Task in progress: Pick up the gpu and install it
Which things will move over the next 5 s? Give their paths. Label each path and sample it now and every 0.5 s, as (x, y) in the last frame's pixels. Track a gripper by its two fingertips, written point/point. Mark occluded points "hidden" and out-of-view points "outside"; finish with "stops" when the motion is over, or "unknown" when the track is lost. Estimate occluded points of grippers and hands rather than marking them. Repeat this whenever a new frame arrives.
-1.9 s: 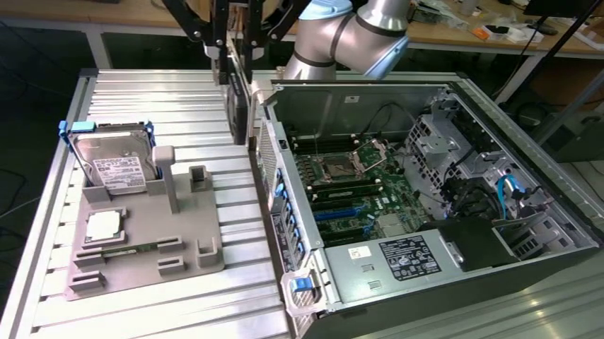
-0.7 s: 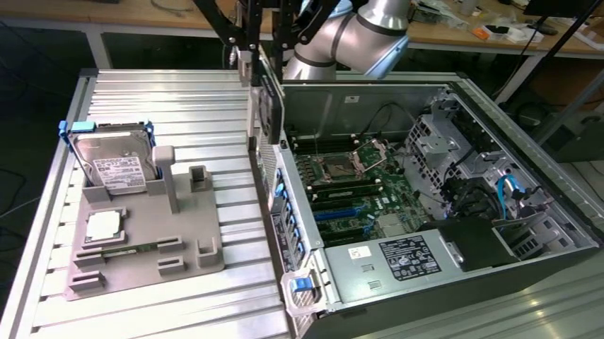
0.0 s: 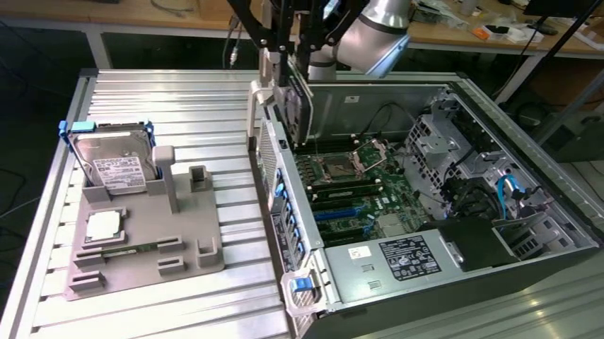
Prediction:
graphics card with black fan: (295, 96) (315, 95) (335, 95) (352, 94) (366, 94) (376, 95) (387, 95) (395, 91) (400, 91) (406, 90) (413, 90)
gripper: (299, 80)/(283, 81) (323, 79)/(308, 81) (343, 79)/(328, 80) (361, 78)/(347, 80) (374, 78)/(361, 79) (384, 78)/(371, 79) (394, 78)/(381, 79) (403, 78)/(391, 78) (408, 78)/(396, 78) (416, 77)/(404, 78) (423, 77)/(412, 78)

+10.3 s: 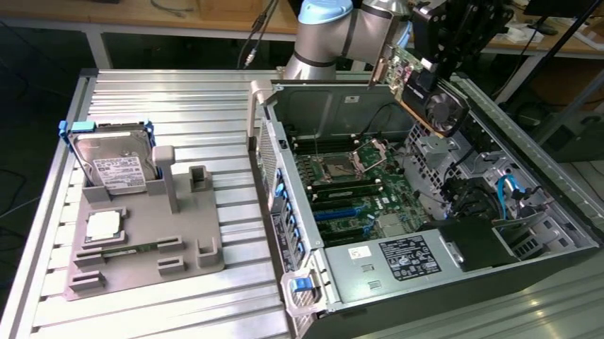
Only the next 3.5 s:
gripper: (438, 81)/(427, 83) (437, 83)/(426, 84) (436, 83)/(424, 84) (431, 80)/(420, 80) (429, 78)/(418, 78) stops

